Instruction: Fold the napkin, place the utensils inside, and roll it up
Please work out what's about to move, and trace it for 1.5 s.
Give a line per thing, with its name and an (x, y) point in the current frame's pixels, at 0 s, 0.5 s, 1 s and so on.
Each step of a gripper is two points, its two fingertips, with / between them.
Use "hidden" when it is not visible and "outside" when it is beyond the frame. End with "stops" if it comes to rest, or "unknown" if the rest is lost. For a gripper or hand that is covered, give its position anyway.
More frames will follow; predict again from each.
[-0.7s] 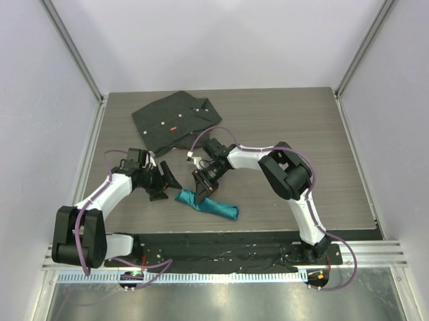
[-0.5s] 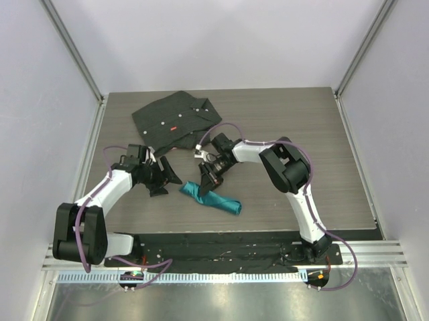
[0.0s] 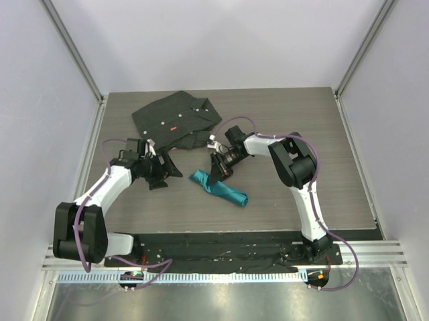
robot's left gripper: (168, 184)/(181, 175) (160, 174)/(176, 163) (139, 155)/(156, 143) (127, 147)/(147, 139)
robot's right gripper: (210, 185)/(211, 185) (210, 178)/(217, 178) (222, 157)/(234, 154) (263, 145)/(283, 145)

